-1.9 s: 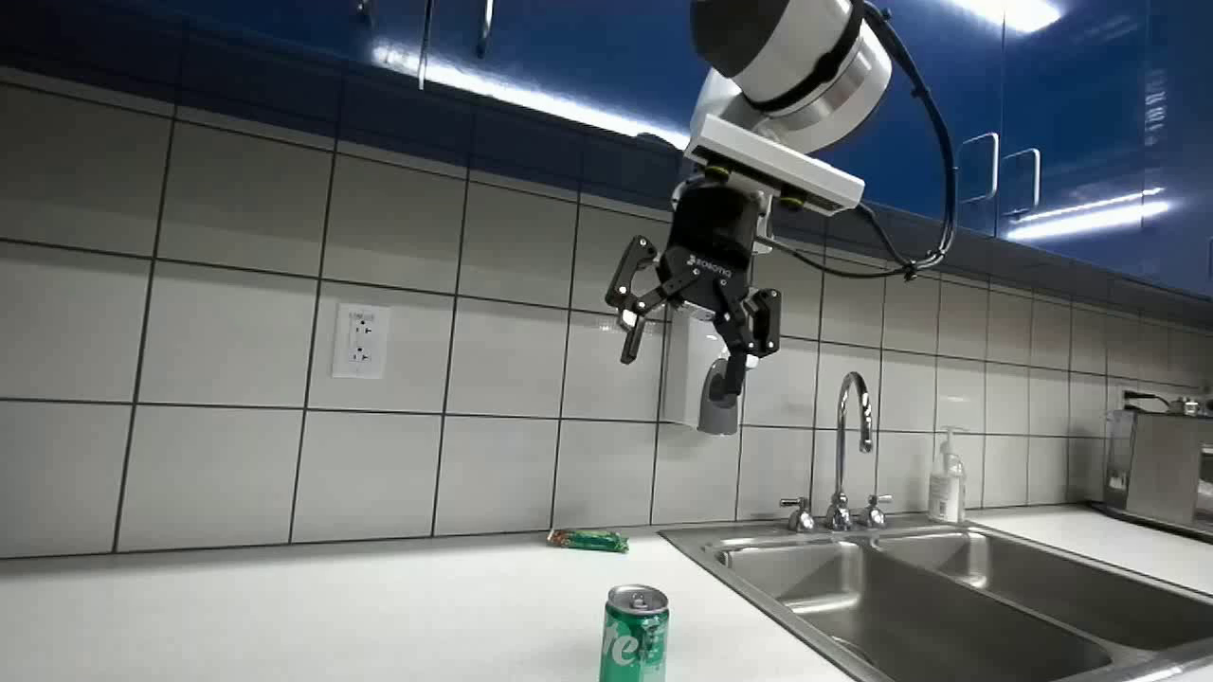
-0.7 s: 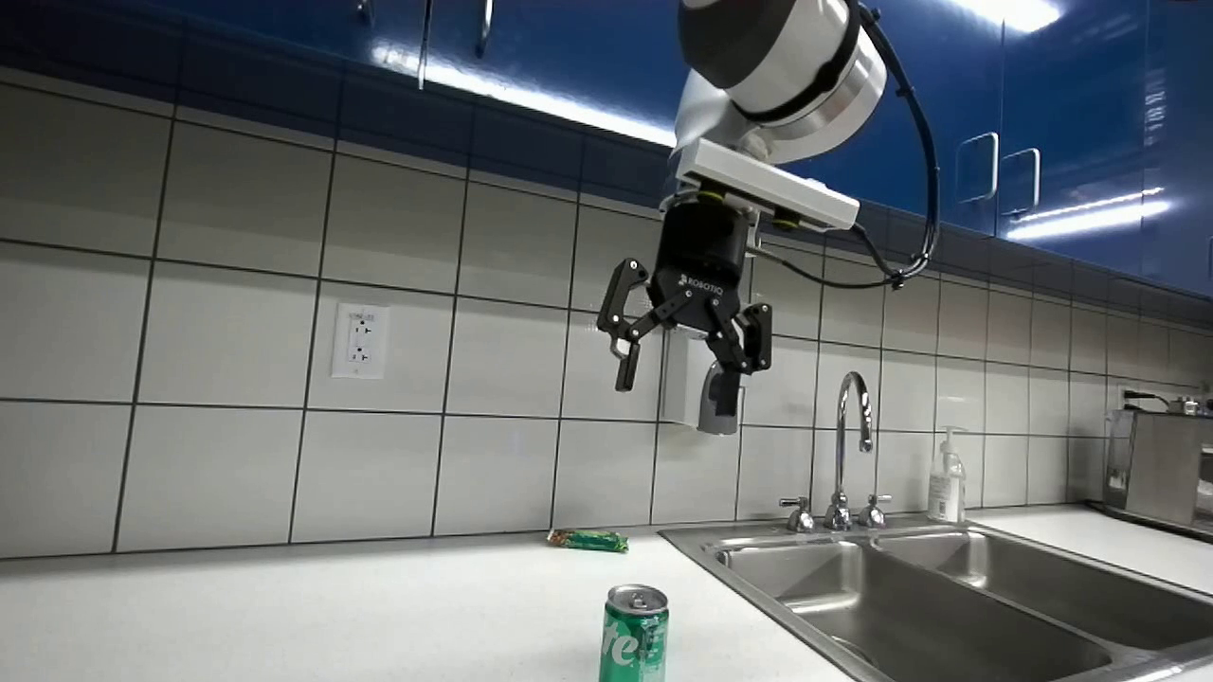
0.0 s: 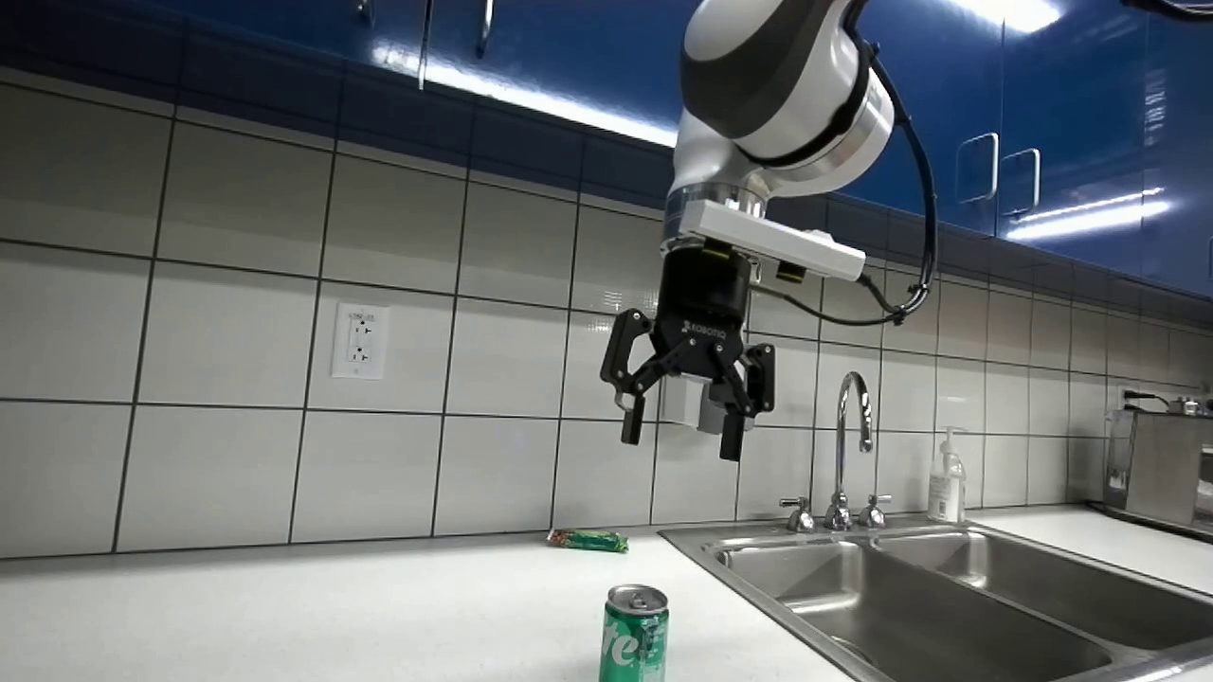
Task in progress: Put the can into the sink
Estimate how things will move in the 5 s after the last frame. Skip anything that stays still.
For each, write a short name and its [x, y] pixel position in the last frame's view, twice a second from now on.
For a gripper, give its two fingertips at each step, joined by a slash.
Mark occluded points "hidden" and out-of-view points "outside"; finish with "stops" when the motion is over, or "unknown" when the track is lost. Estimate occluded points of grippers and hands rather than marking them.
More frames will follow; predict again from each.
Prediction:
green soda can: [633, 650] [633, 650] [633, 650] [633, 650] [633, 650] [633, 650] [633, 650] [631, 647] [622, 629] [631, 586] [651, 554]
gripper: [724, 457]/[635, 443] [710, 504]/[621, 498] [703, 546]/[616, 548] [702, 571]/[618, 582] [695, 592]/[612, 609] [683, 606]/[602, 625] [668, 625]/[596, 642] [657, 632]/[603, 646] [648, 609]/[594, 619] [647, 561]/[595, 567] [673, 538]/[623, 541]

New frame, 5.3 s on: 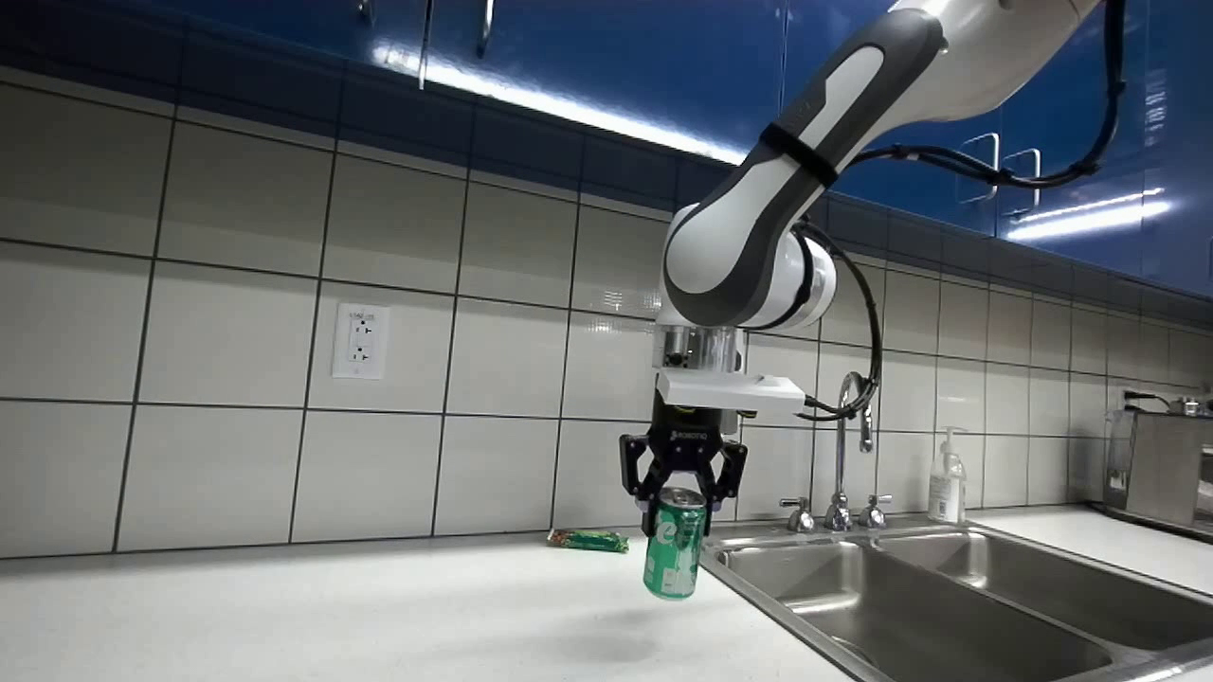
green soda can: [675, 544] [724, 529] [771, 514] [812, 506] [842, 520] [867, 546] [883, 578] [896, 610] [904, 641] [906, 661] [908, 679]
gripper: [698, 531]/[650, 532] [746, 520]/[701, 520] [793, 505]/[751, 503] [833, 497]/[792, 493] [862, 511]/[821, 507] [888, 538]/[847, 534] [900, 563]/[859, 560] [917, 601]/[876, 600] [922, 631]/[882, 631] [928, 668]/[888, 669] [926, 671]/[886, 671]

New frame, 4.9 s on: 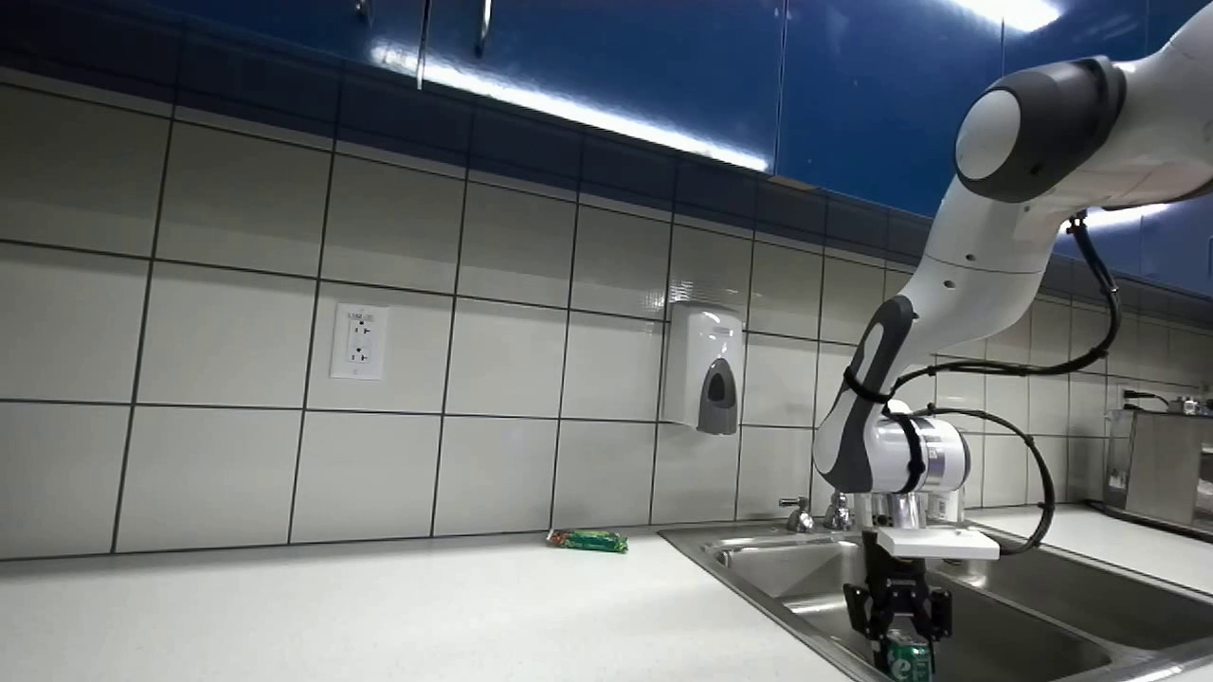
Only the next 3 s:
gripper: [926, 671]/[886, 671] [931, 665]/[878, 666] [920, 645]/[863, 646] [888, 594]/[835, 593] [860, 554]/[807, 553] [840, 536]/[787, 534] [860, 551]/[805, 552]

